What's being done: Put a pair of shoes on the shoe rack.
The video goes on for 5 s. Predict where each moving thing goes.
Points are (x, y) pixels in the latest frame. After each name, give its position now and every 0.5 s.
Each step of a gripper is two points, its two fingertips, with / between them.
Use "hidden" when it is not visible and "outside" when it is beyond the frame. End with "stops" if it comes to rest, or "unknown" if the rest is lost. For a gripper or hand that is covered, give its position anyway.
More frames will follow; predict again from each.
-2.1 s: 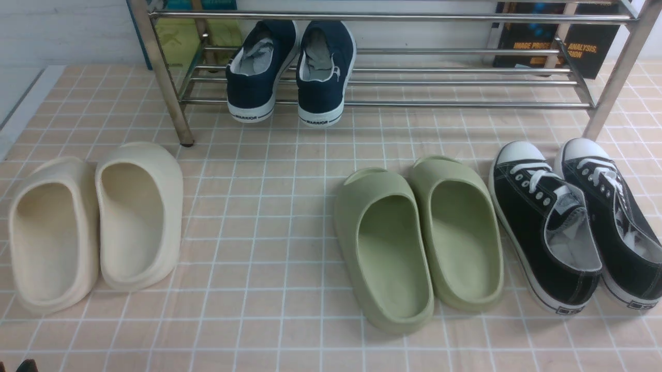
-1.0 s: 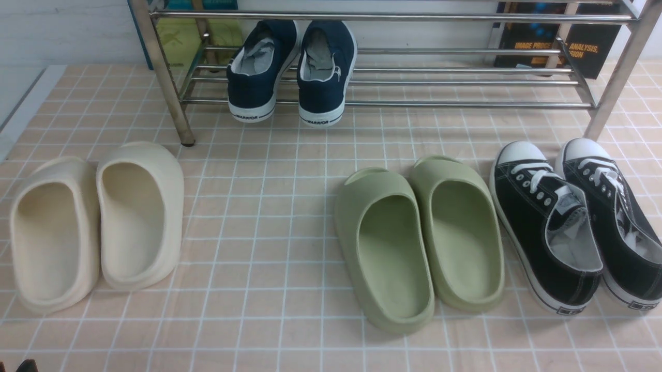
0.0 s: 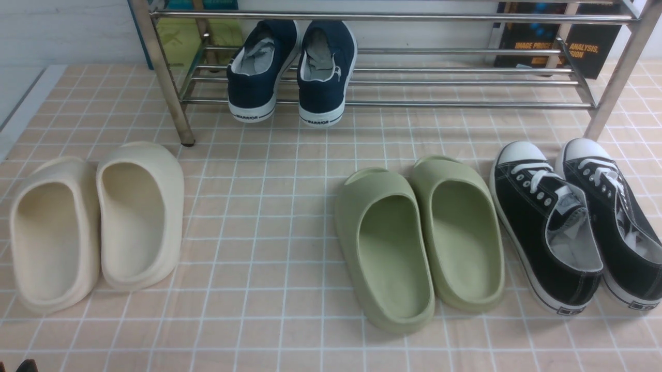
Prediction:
black lace-up sneaker: (545, 227) (545, 227) (545, 227) (545, 227) (545, 227) (543, 206) (538, 169) (525, 134) (500, 100) (484, 88) (478, 90)
robot's right gripper: outside outside outside outside (577, 260)/(591, 251) (526, 296)/(557, 279) (547, 254)/(548, 254) (516, 181)/(518, 180) (475, 128)/(477, 127) (460, 116)/(461, 116) (464, 122)/(465, 121)

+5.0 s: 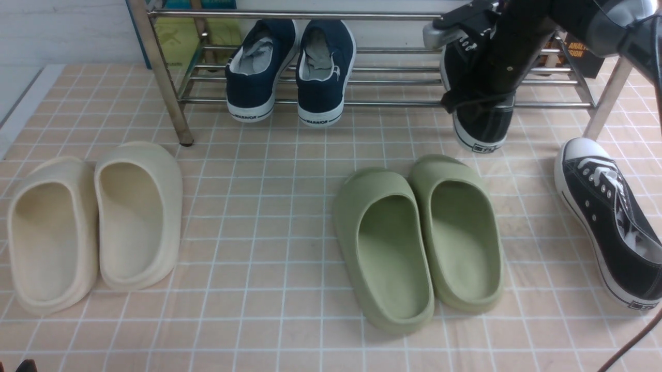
black lace-up sneaker: (478, 90) (467, 69) (465, 79) (465, 79) (465, 79) (465, 79) (465, 79) (463, 79) stops
black lace-up sneaker: (613, 223) (613, 223) (613, 223) (613, 223) (613, 223) (613, 223) (609, 176) (604, 151) (598, 131) (579, 106) (539, 73)
robot's right gripper: (464, 122)/(465, 121) (455, 97)/(456, 96) (452, 98)/(464, 92) (493, 36)/(527, 25) (593, 251)/(633, 242) (609, 282)/(633, 279) (594, 206)/(596, 206) (561, 175)/(563, 175) (556, 166)/(558, 165) (573, 162)/(575, 161) (534, 108)/(536, 107)

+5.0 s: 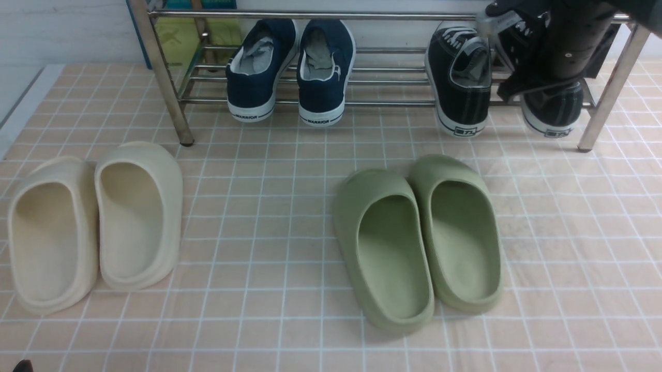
black lace-up sneaker: (539, 73) (523, 67) stops
robot's right gripper: (534, 108)/(536, 107) (511, 98)/(513, 97) (503, 100)/(509, 97) (528, 40)/(569, 24) (643, 137)/(645, 136) outside outside outside outside outside outside

